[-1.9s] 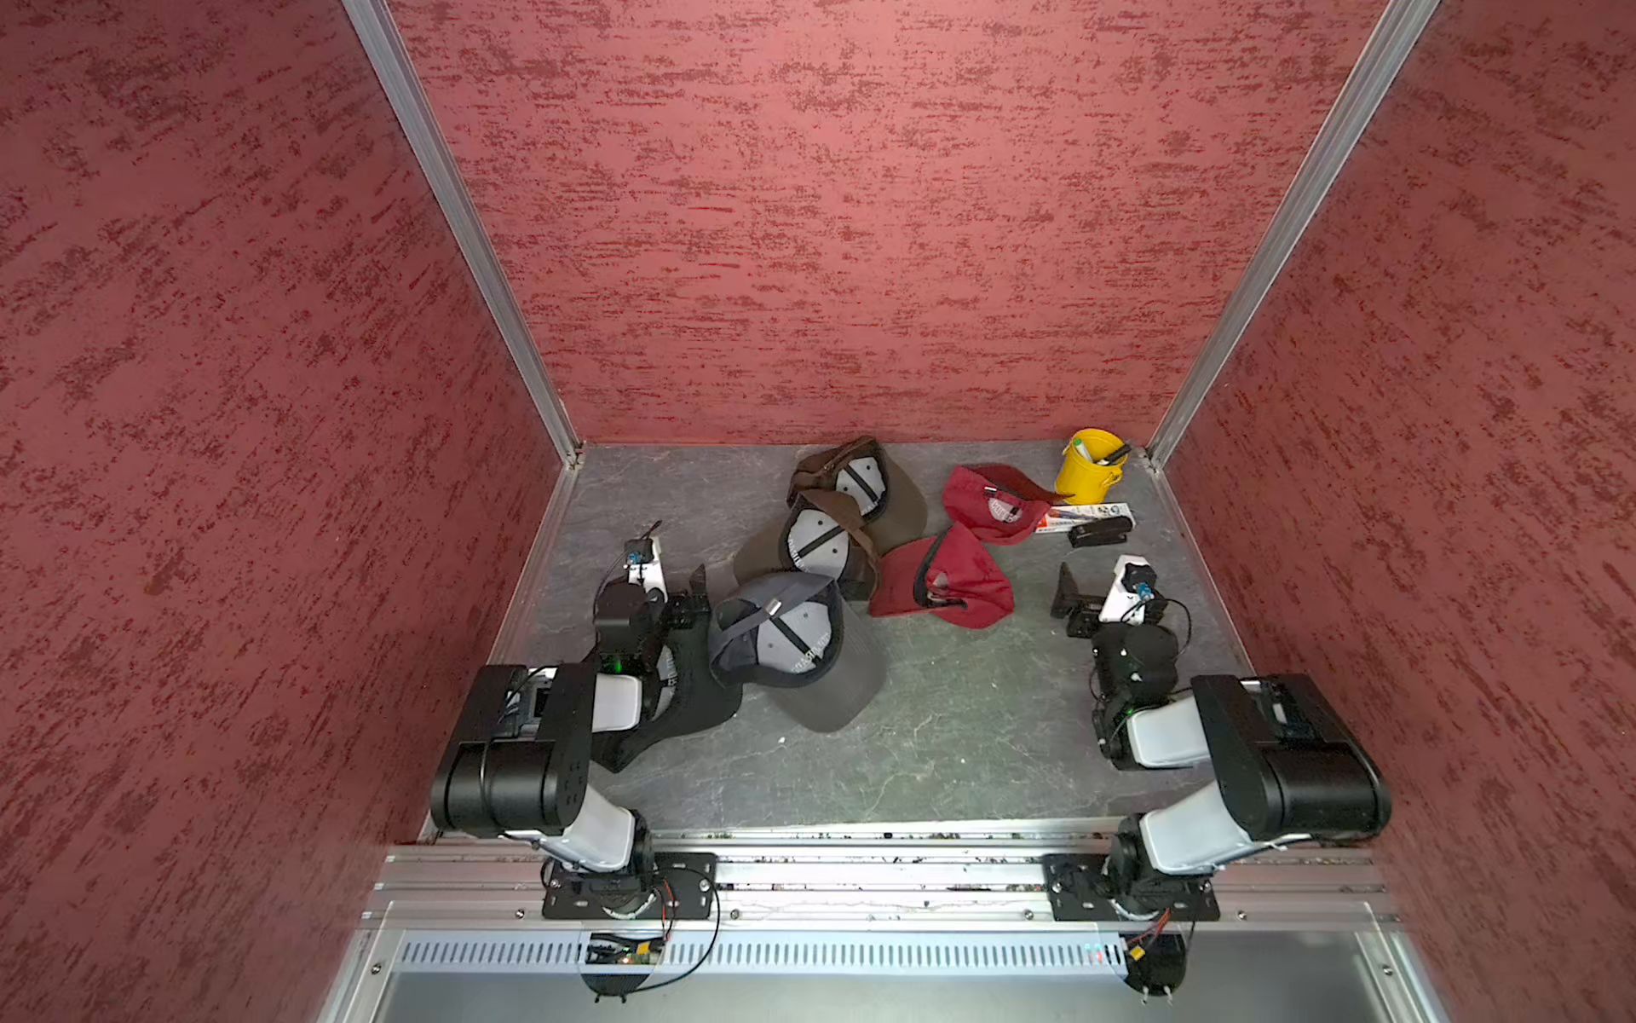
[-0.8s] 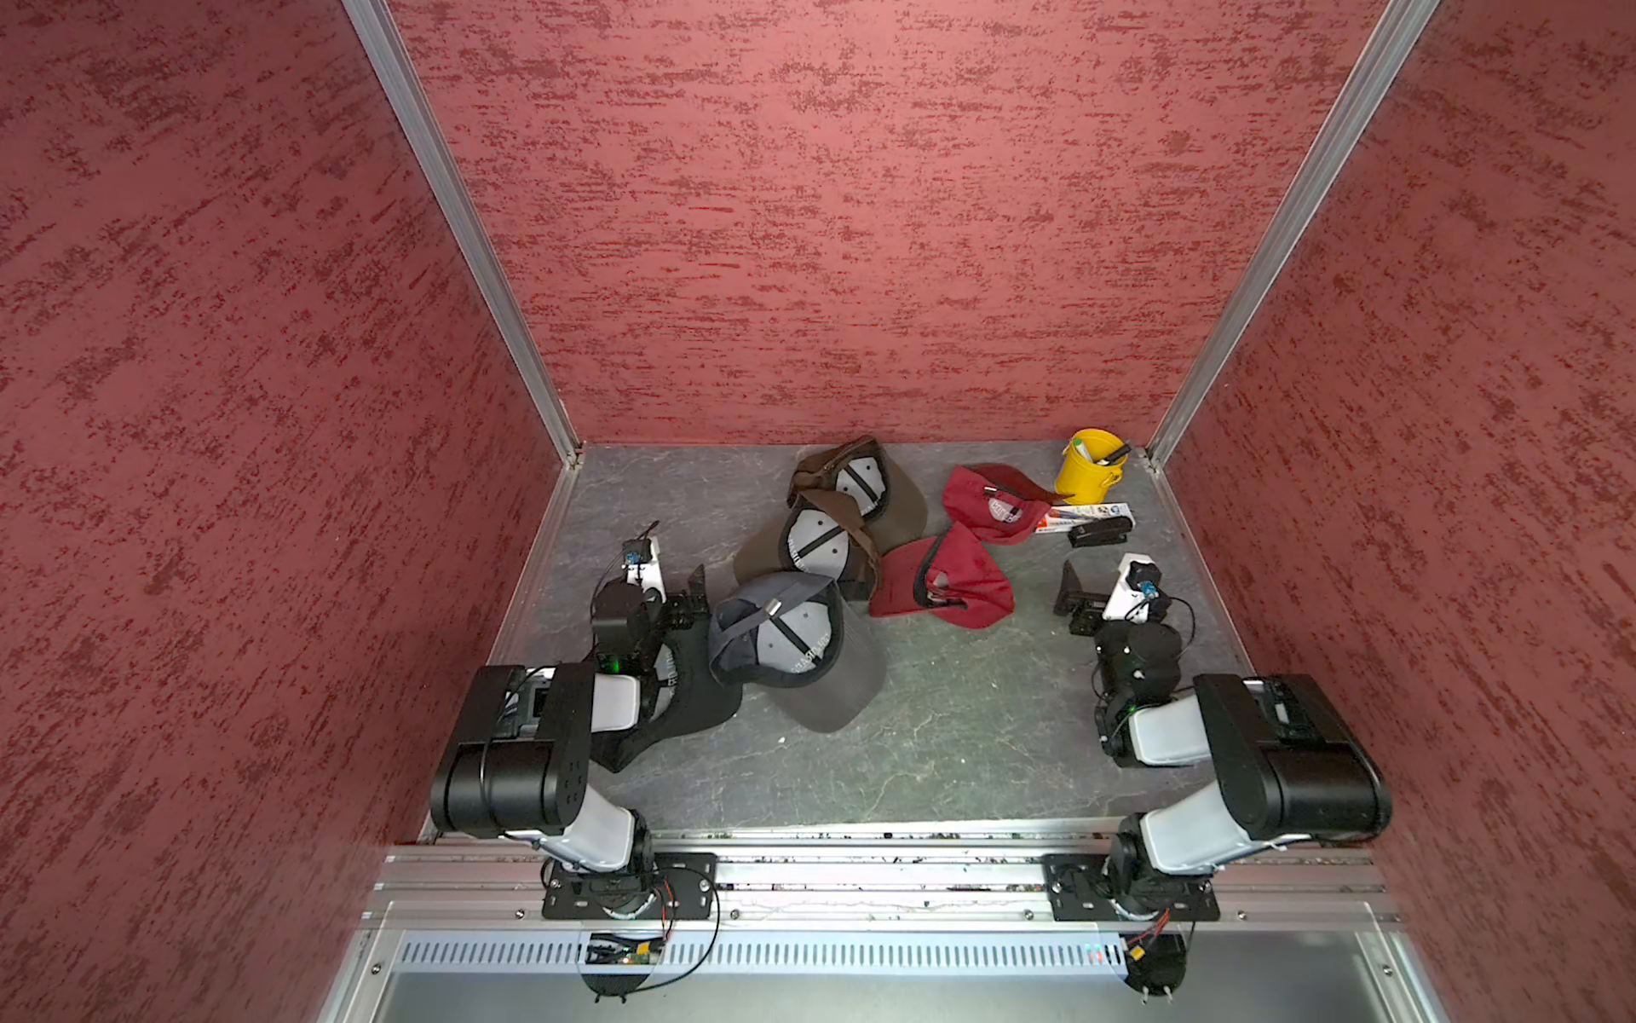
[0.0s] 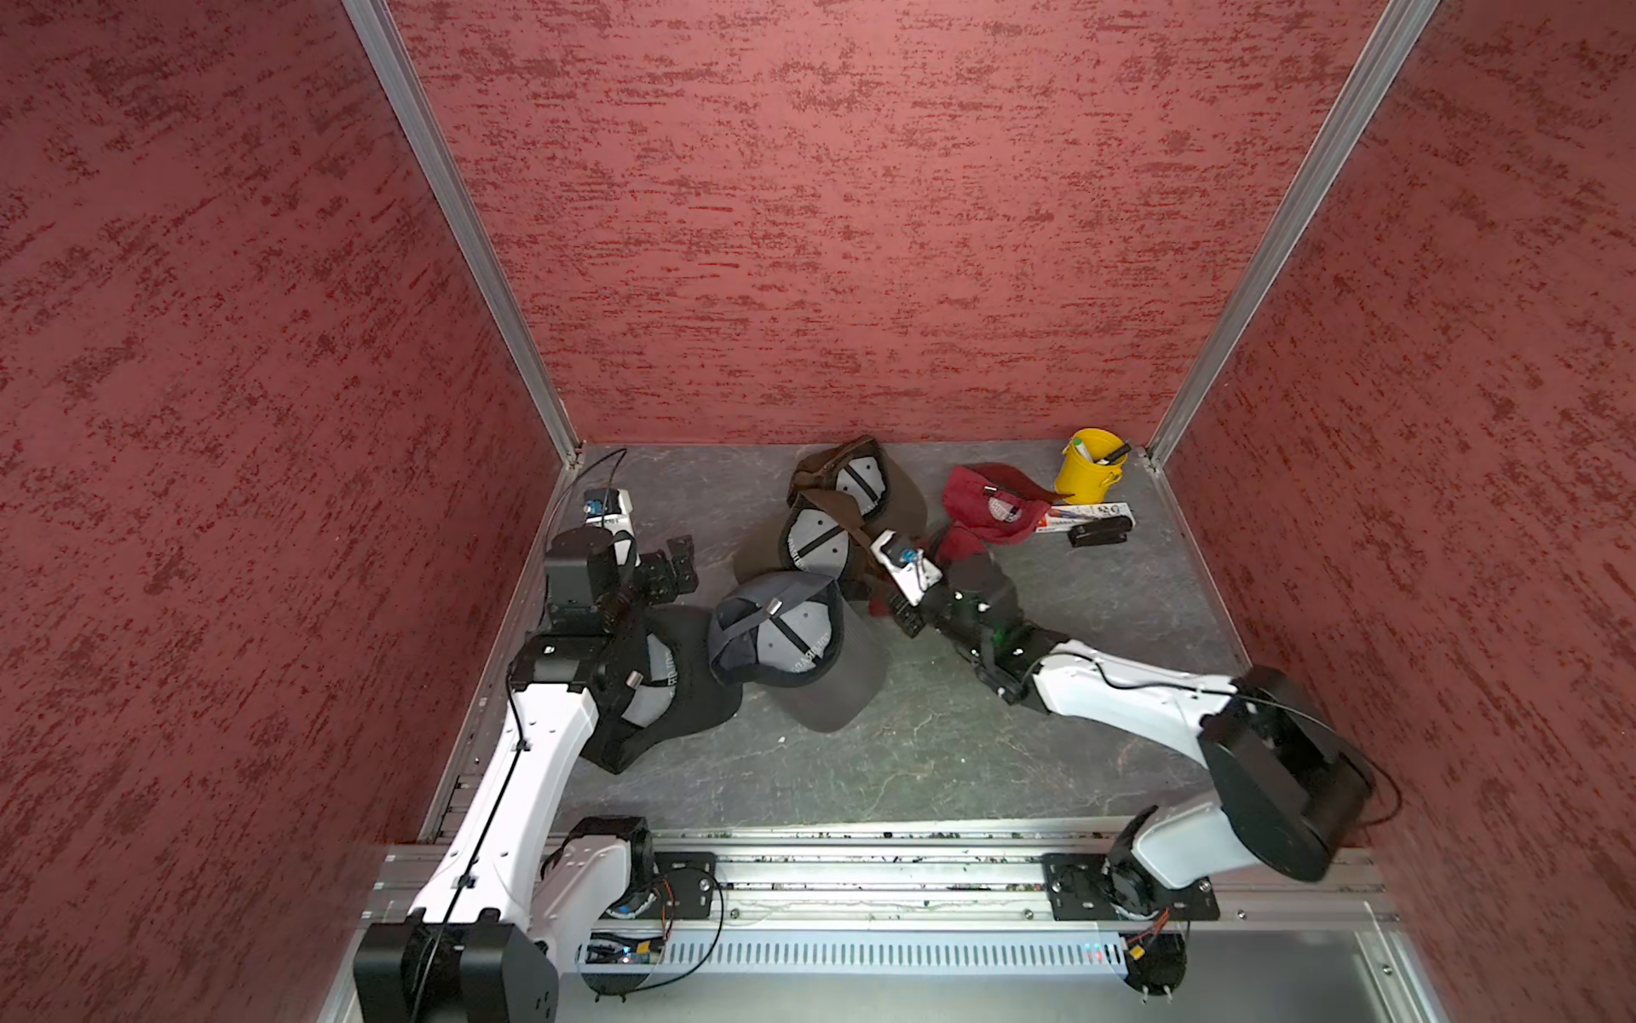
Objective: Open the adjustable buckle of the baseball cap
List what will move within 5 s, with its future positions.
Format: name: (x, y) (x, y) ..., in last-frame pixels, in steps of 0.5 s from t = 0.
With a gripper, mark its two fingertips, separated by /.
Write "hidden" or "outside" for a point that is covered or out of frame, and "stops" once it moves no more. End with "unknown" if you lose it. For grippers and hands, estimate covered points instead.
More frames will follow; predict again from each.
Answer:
gray baseball cap: (800, 647) (800, 647) (802, 647) (823, 640) (841, 628) (859, 616) (870, 609) (871, 609) (868, 601) stops
left gripper: (659, 540)/(690, 540) (671, 544)/(697, 546) (694, 531)/(720, 534) (727, 523)/(748, 532) (779, 527)/(794, 541) (834, 534)/(843, 552) (865, 539)/(870, 559) stops
right gripper: (872, 586)/(900, 560) (815, 617)/(832, 589) (806, 615)/(816, 596) (830, 598)/(840, 583) (851, 587)/(861, 572) (871, 576)/(881, 563) (883, 570)/(893, 558) (884, 570)/(894, 558) (887, 567)/(898, 555) stops

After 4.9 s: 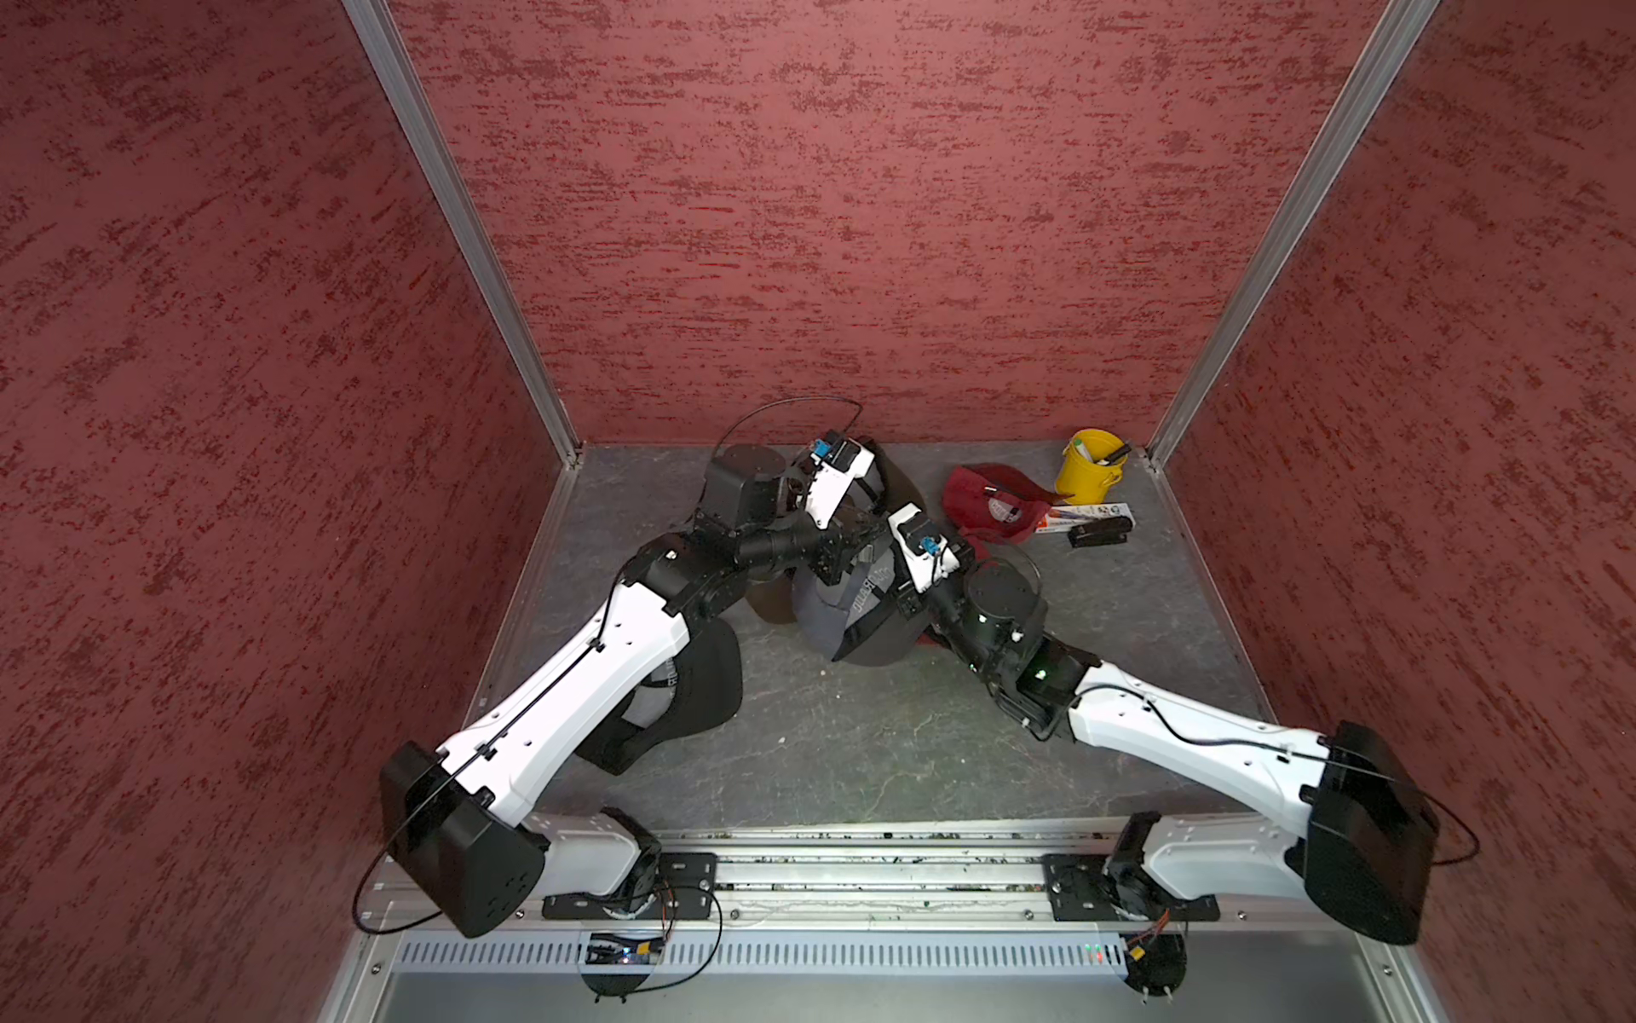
gray baseball cap: (862, 593) (867, 596) (867, 596) (869, 601) (876, 586) (883, 570) (887, 562) (889, 557) (885, 560) (877, 570) (872, 586)
left gripper: (864, 535)/(869, 550) (869, 535)/(874, 550) (874, 530)/(879, 545) (874, 532)/(879, 547) (874, 524)/(879, 539) (853, 518)/(857, 537) (829, 543)/(828, 566) (849, 554)/(846, 575) (858, 543)/(856, 562) (868, 532)/(867, 549) (889, 535)/(889, 550)
right gripper: (892, 560)/(902, 550) (892, 558)/(902, 547) (892, 558)/(902, 547) (892, 558)/(902, 547) (899, 547)/(909, 536) (906, 535)/(916, 525) (906, 524)/(916, 514) (903, 521)/(914, 510) (901, 523)/(911, 513) (898, 526)/(909, 516) (900, 537)/(910, 527)

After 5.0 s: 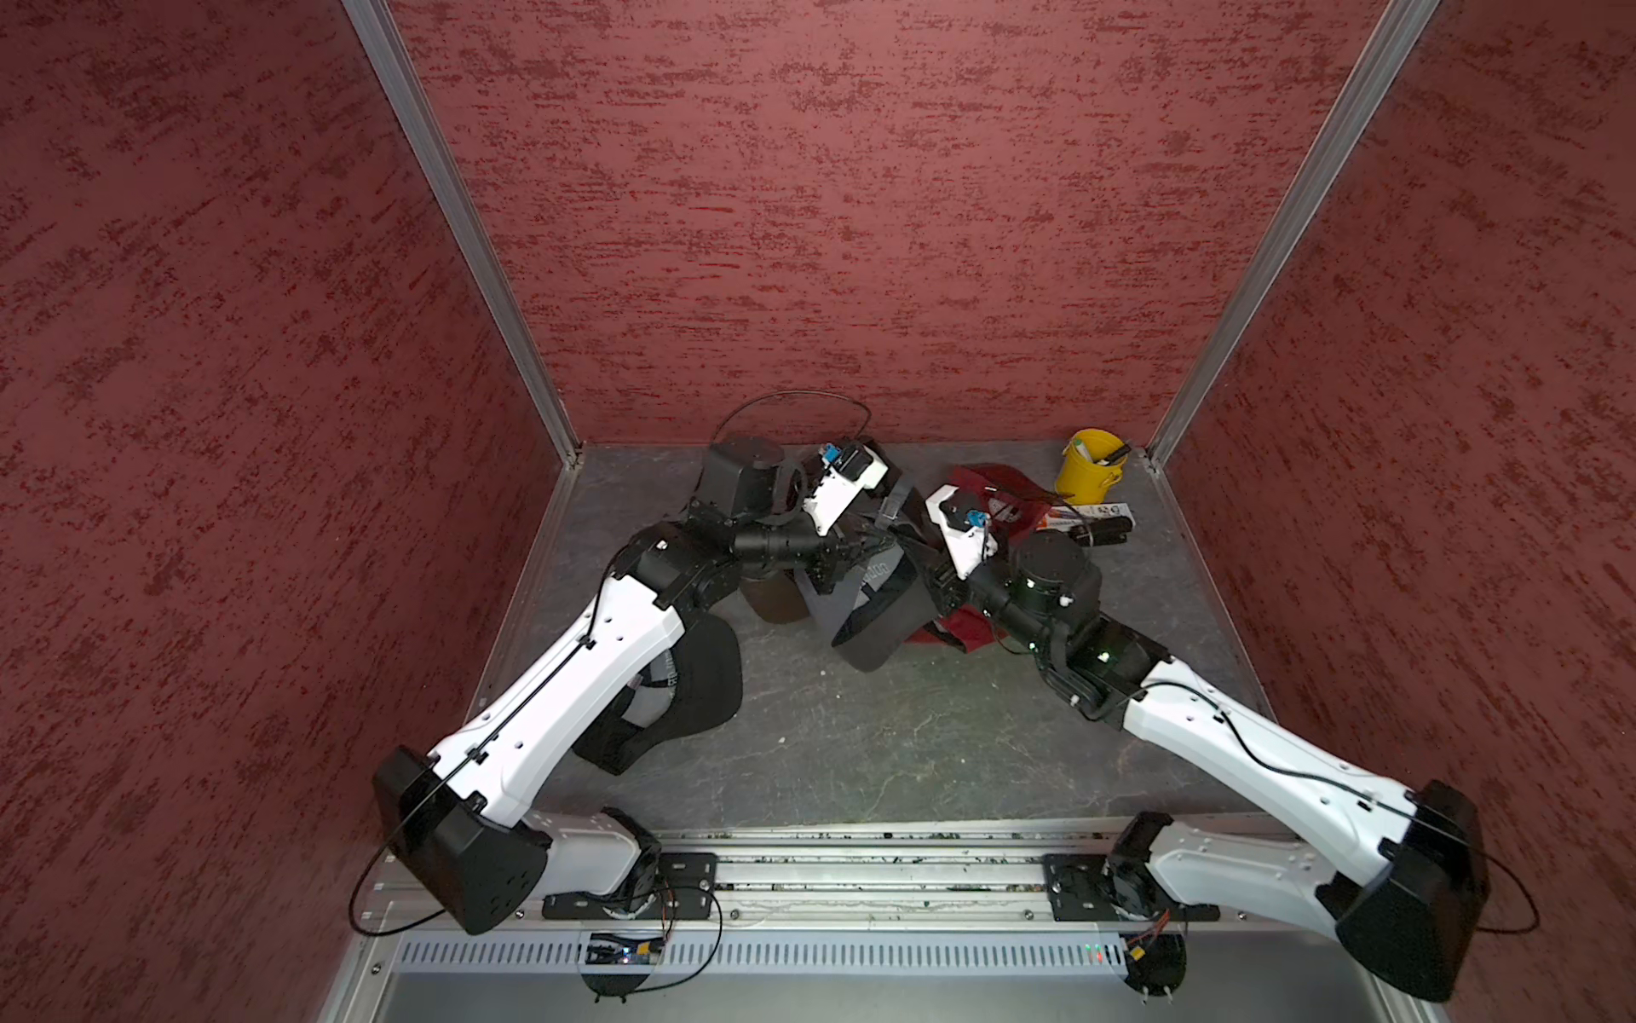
gray baseball cap: (872, 586) (895, 616) (900, 611) (906, 590) (923, 557) (939, 515) (935, 497) (934, 494) (946, 503) (970, 509) (1003, 514)
left gripper: (889, 535)/(889, 550) (907, 542)/(907, 558) (915, 545)/(915, 560) (914, 548)/(912, 563) (911, 540)/(908, 556) (898, 533)/(896, 552) (915, 578)/(911, 600) (969, 588)/(966, 609) (981, 574)/(983, 592) stops
right gripper: (900, 537)/(910, 527) (913, 547)/(923, 537) (915, 545)/(925, 535) (936, 527)/(946, 517) (963, 507)/(973, 497) (982, 476)/(993, 467) (973, 447)/(986, 438) (969, 445)/(982, 435) (966, 451)/(978, 440) (965, 463)/(978, 450) (1008, 456)/(1025, 444)

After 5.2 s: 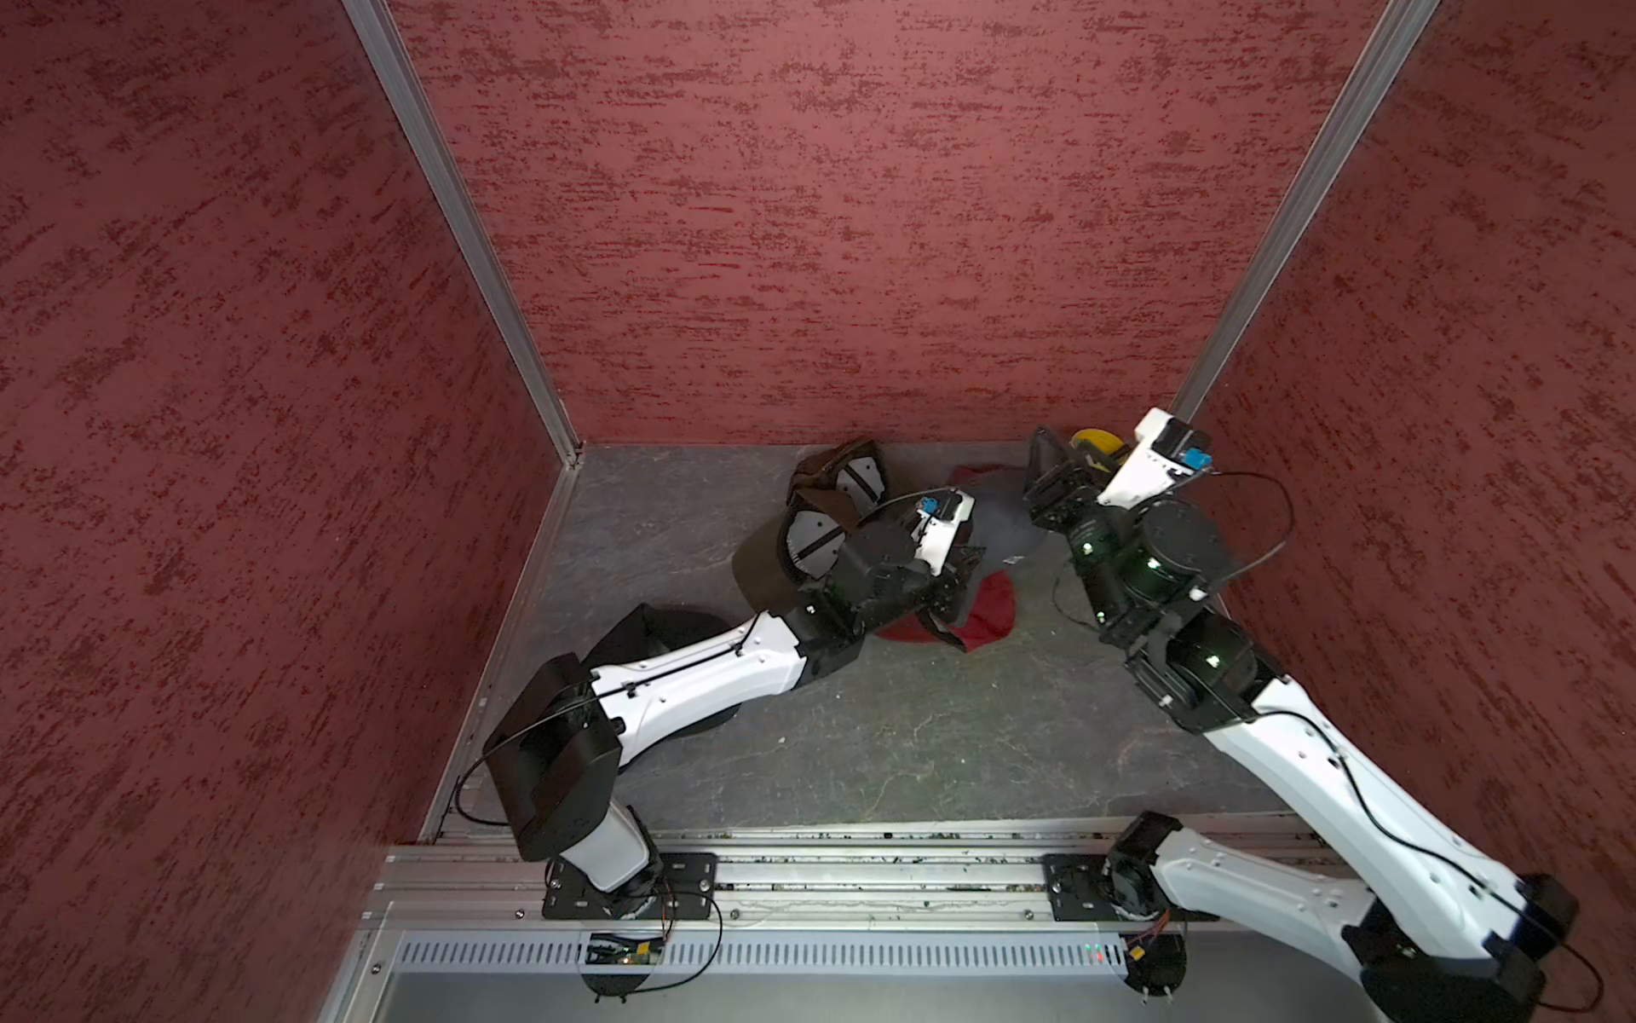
gray baseball cap: (1017, 517) (1094, 568) (1127, 601) (1140, 637) (1131, 650) (1125, 652) stops
left gripper: (982, 563)/(982, 583) (1056, 560)/(1056, 581) (1107, 601)/(1102, 624) (1122, 642)/(1117, 665) (1124, 665)/(1118, 697) (1093, 645)/(1083, 684) (969, 560)/(964, 601) (904, 539)/(899, 580) (890, 534)/(885, 577) stops
right gripper: (1035, 448)/(1056, 437) (1171, 473)/(1227, 496) (1143, 496)/(1201, 517) (1143, 506)/(1201, 522) (1114, 503)/(1169, 517) (1077, 491)/(1123, 506) (1046, 505)/(1077, 521) (978, 565)/(988, 593) (942, 588)/(950, 615) (934, 599)/(944, 620) (942, 601)/(950, 618)

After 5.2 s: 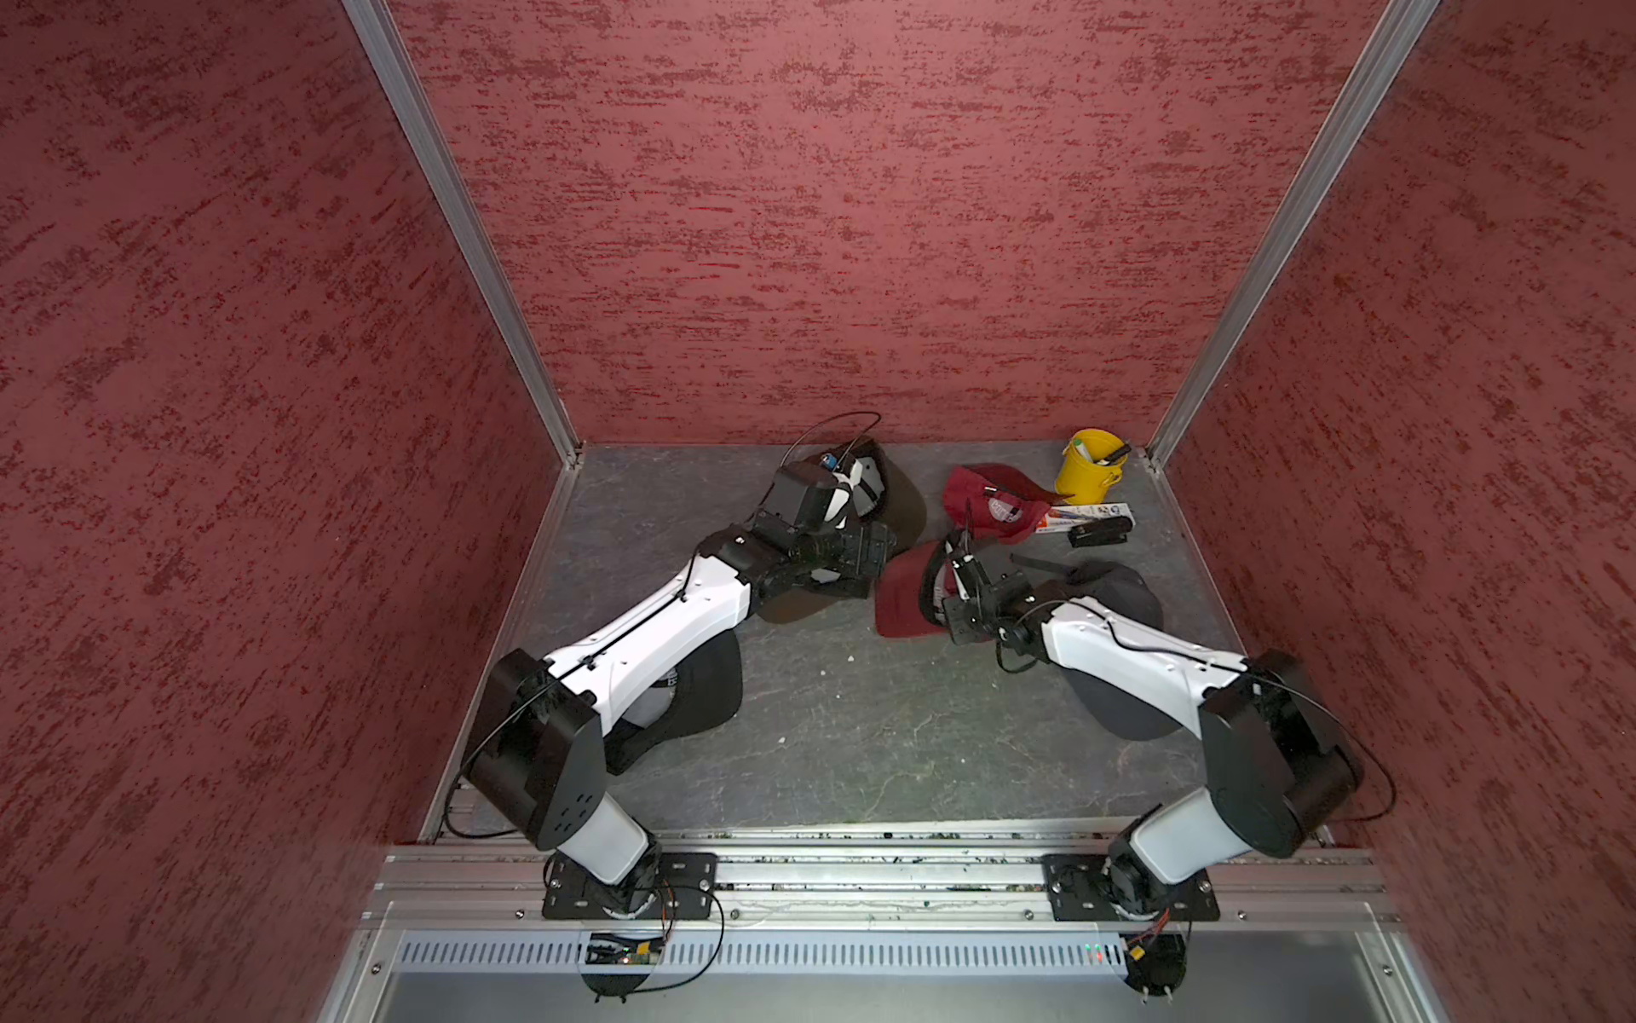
red baseball cap: (936, 588) (977, 637) (963, 626) (946, 626) (937, 629) (930, 606) (927, 587) (936, 588) (951, 583) (968, 571) (958, 583)
left gripper: (887, 529)/(882, 575) (877, 545)/(867, 591) (901, 563)/(884, 604) (921, 571)/(900, 607) (927, 554)/(911, 588) (932, 542)/(919, 570) (932, 532)/(922, 555) (931, 528)/(921, 552) (929, 531)/(921, 555) (924, 536)/(919, 559) (979, 484)/(971, 504)
right gripper: (946, 601)/(953, 616) (971, 583)/(979, 596) (970, 569)/(978, 580) (970, 561)/(978, 571) (971, 563)/(979, 573) (975, 566)/(983, 577) (983, 572)/(991, 583) (992, 569)/(1000, 580) (999, 555)/(1007, 565) (1003, 542)/(1011, 552) (986, 535)/(994, 545)

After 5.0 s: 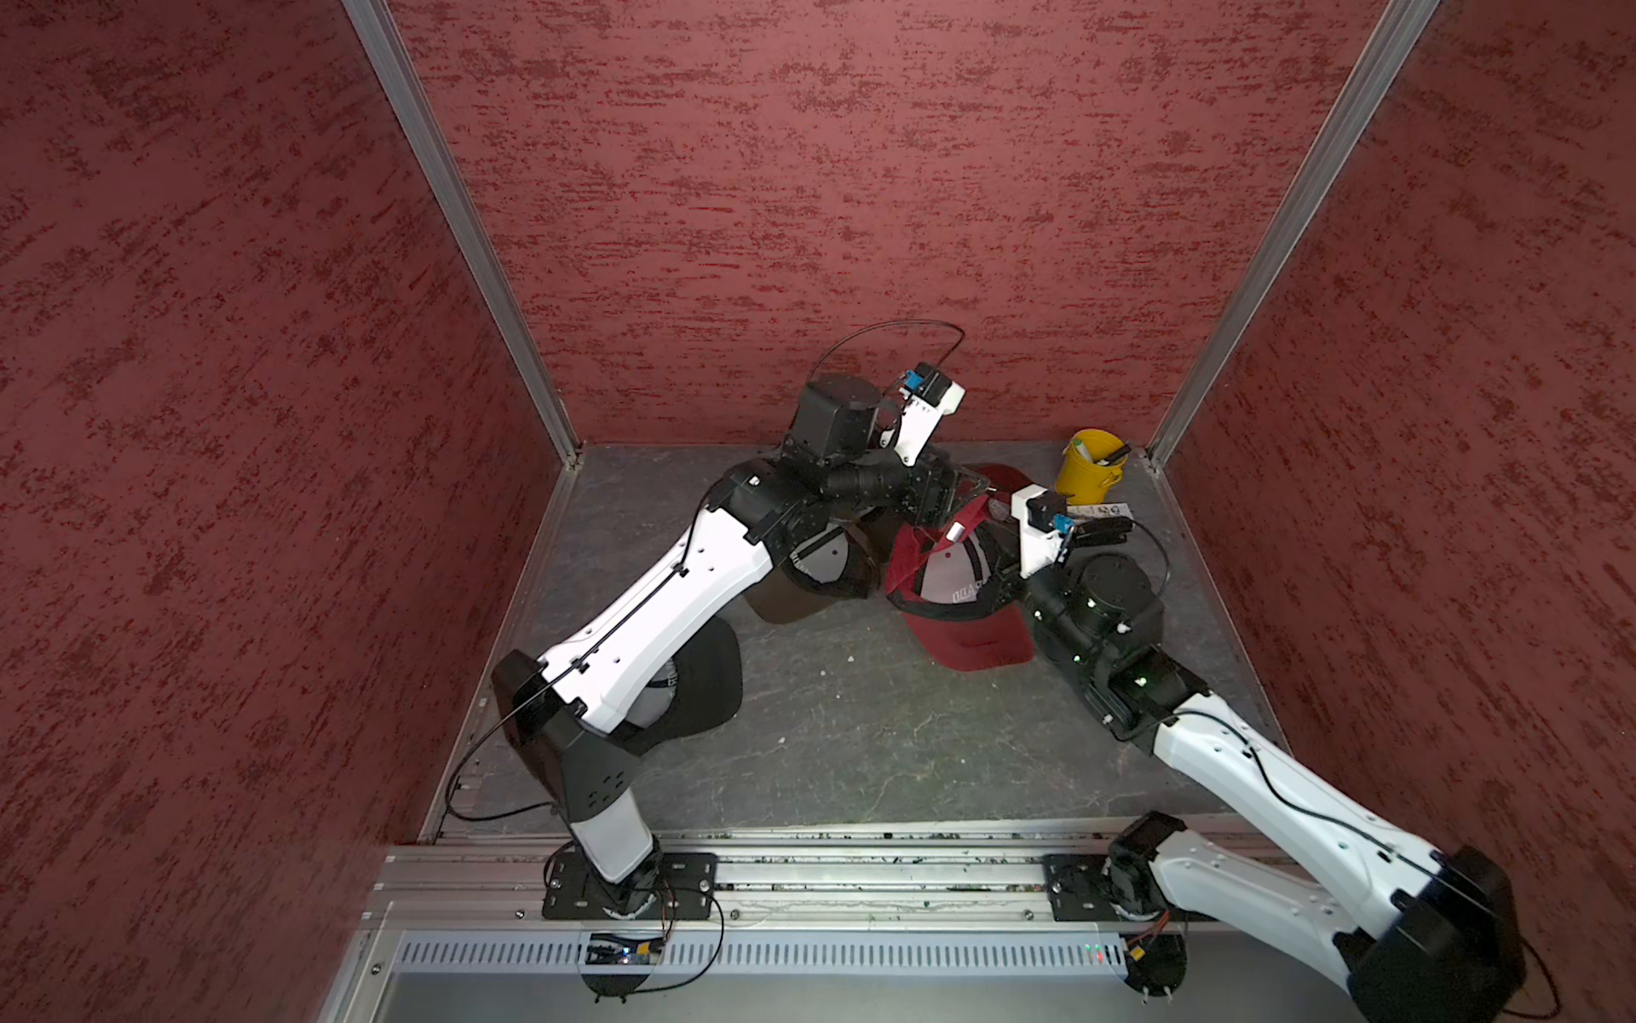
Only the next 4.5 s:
left gripper: (979, 483)/(971, 504) (974, 491)/(965, 511) (964, 500)/(954, 520) (940, 511)/(932, 529) (933, 519)/(926, 537) (929, 527)/(921, 545) (924, 535)/(917, 553) (920, 542)/(913, 559) stops
right gripper: (987, 535)/(994, 545) (982, 535)/(990, 545) (978, 534)/(985, 544) (974, 532)/(982, 542) (969, 527)/(977, 537) (965, 526)/(973, 536) stops

